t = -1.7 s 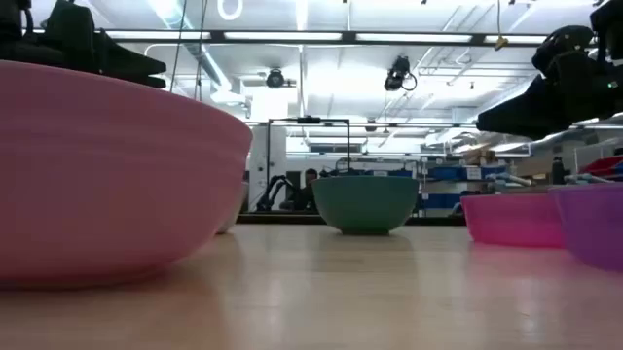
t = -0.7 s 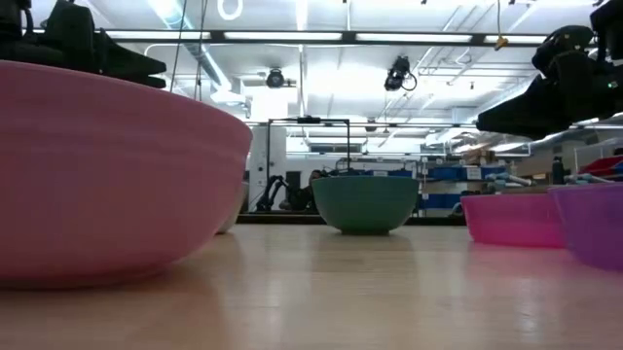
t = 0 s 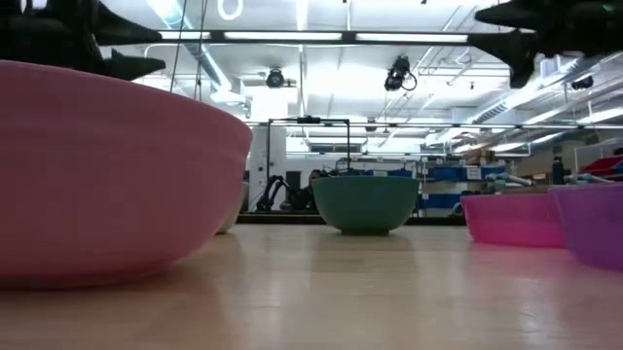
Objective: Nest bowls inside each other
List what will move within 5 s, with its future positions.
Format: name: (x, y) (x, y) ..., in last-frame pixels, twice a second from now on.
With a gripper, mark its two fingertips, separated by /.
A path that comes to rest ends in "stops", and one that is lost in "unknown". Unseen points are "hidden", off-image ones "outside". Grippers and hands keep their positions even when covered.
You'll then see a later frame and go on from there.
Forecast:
robot's left gripper: (163, 62)/(160, 37) (169, 39)/(178, 28) (191, 4)/outside (193, 3)/outside (202, 21)/outside (179, 96)/(175, 88) (161, 140)/(142, 140) (182, 106)/(168, 102) (195, 64)/(185, 57) (155, 76)/(141, 70) (150, 72)/(135, 64)
robot's right gripper: (469, 19)/(462, 39) (389, 65)/(399, 74) (350, 74)/(359, 84) (329, 55)/(338, 68) (330, 54)/(339, 66) (338, 63)/(354, 74) (339, 64)/(355, 76) (301, 73)/(321, 91) (252, 107)/(274, 118) (250, 134)/(273, 141) (243, 118)/(269, 144)

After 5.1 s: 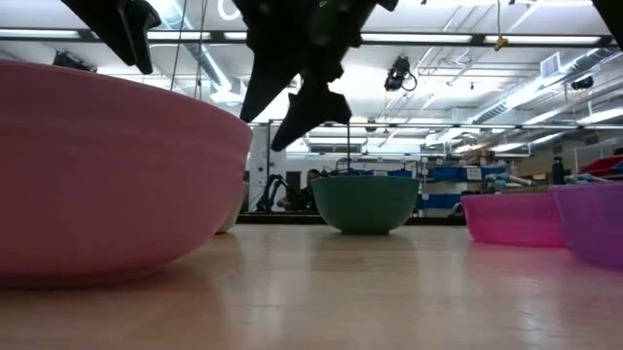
large pink bowl: (44, 173) (29, 171) (15, 170) (8, 169) (25, 167) (88, 152) (166, 140) (224, 137) (204, 133) (197, 157) (191, 181)
robot's left gripper: (150, 72)/(135, 64) (149, 71)/(135, 62) (149, 70)/(135, 62) (149, 70)/(136, 62) (150, 70)/(136, 61) (151, 69)/(140, 61) (164, 64)/(157, 57) outside outside outside (168, 14)/(170, 8)
robot's right gripper: (247, 119)/(274, 147) (221, 154)/(259, 185) (209, 158)/(249, 191) (163, 104)/(206, 159) (180, 148)/(225, 189) (194, 207)/(220, 223) (218, 129)/(218, 129) (234, 145)/(234, 145) (217, 151)/(218, 151) (209, 165)/(223, 170) (363, 171)/(372, 168)

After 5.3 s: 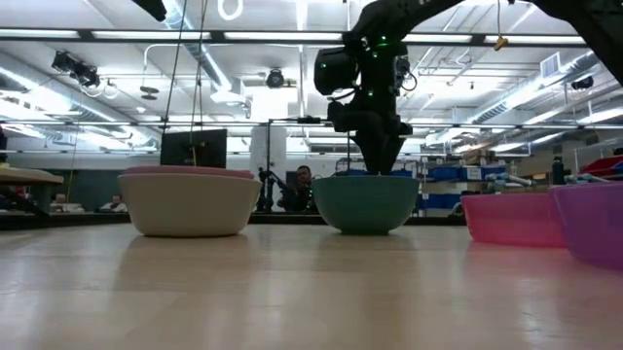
green bowl: (366, 204) (364, 202) (332, 165) (245, 115) (217, 110) (203, 153) (194, 180) stops
robot's left gripper: (163, 22)/(164, 17) (162, 29)/(165, 26) (164, 28)/(168, 24) (176, 19)/(182, 14) (180, 16)/(186, 10) (182, 15)/(188, 8) (182, 14)/(188, 8) (151, 28)/(151, 20) (119, 13)/outside (126, 1)/outside (132, 1)/outside
robot's right gripper: (371, 180)/(381, 179) (373, 214)/(382, 212) (344, 164)/(344, 164) (266, 128)/(266, 128) (238, 122)/(238, 122) (222, 151)/(231, 156) (232, 124)/(243, 130) (338, 124)/(346, 123) (444, 115)/(451, 116) (461, 170)/(472, 174) (469, 219)/(480, 222)

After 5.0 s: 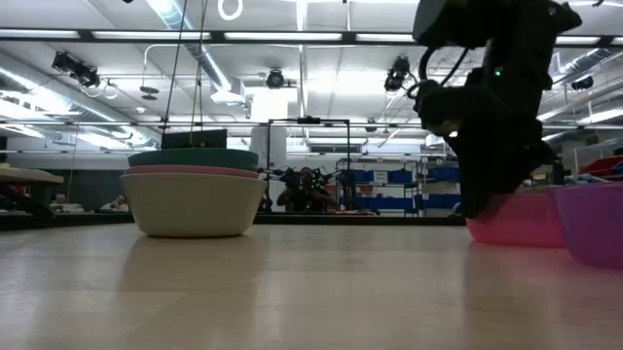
small translucent hot pink bowl: (524, 220) (458, 197) (317, 107) (226, 110) hidden hidden hidden hidden hidden hidden hidden
robot's left gripper: (132, 1)/outside outside outside outside outside (127, 1)/outside outside outside outside outside outside
robot's right gripper: (469, 219)/(480, 222) (439, 205)/(439, 205) (293, 91)/(293, 91) (201, 98)/(201, 98) (190, 123)/(197, 129) (288, 99)/(294, 103) (411, 10)/(416, 15) (552, 57)/(557, 61) (557, 68)/(565, 72) (545, 67)/(553, 71) (529, 66)/(537, 70)

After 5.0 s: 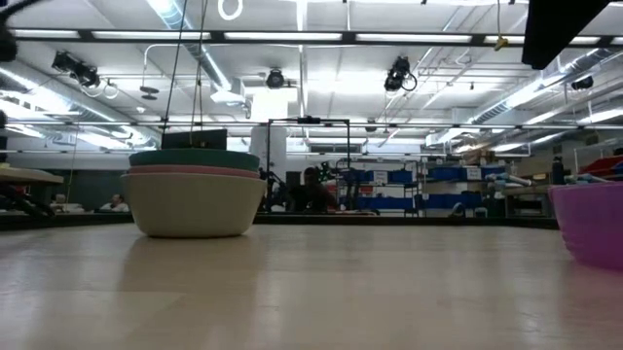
small translucent turquoise bowl: hidden (180, 71) (186, 124) (196, 145) (192, 157) hidden hidden hidden hidden hidden hidden
small translucent purple bowl: (619, 226) (619, 226) (619, 226) (619, 226) (619, 226) (619, 226) (619, 226) (619, 226) (619, 226) (606, 225) (525, 204)
robot's left gripper: outside (172, 61)/(172, 61) (185, 119)/(185, 119) (206, 135)/(207, 134) (189, 143)/(191, 141) (189, 142)/(191, 137) (198, 126)/(205, 111) (180, 87)/(181, 68) (145, 69)/(145, 50) (144, 57)/(144, 37) (146, 58)/(147, 40)
robot's right gripper: (532, 66)/(539, 70) (482, 76)/(490, 78) (450, 78)/(457, 81) (450, 78)/(457, 81) (448, 80)/(455, 82) (446, 82)/(453, 84) (444, 83)/(451, 85) (535, 130)/(540, 131) (613, 157)/(615, 162) outside (561, 227)/(561, 227)

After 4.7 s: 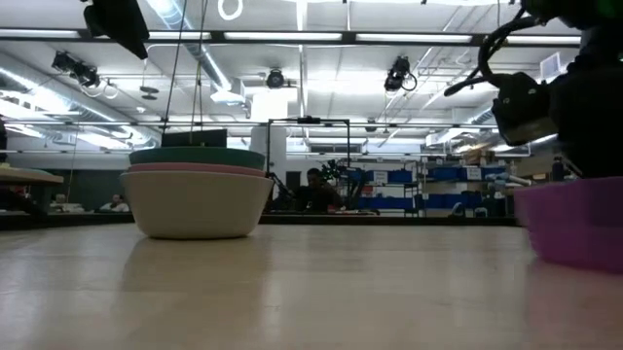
small translucent purple bowl: (594, 224) (465, 187) (335, 150) (206, 114) hidden hidden hidden hidden hidden hidden hidden
robot's left gripper: (146, 58)/(147, 40) (147, 58)/(149, 41) (148, 59)/(152, 42) (148, 58)/(153, 41) (149, 58)/(154, 41) (152, 56)/(158, 37) outside outside outside outside (153, 40)/(134, 21)
robot's right gripper: (611, 256)/(611, 256) (443, 169)/(443, 169) (287, 107)/(287, 107) (222, 135)/(223, 136) (221, 118)/(234, 130) (238, 26)/(246, 41) outside outside outside outside (496, 55)/(486, 68)

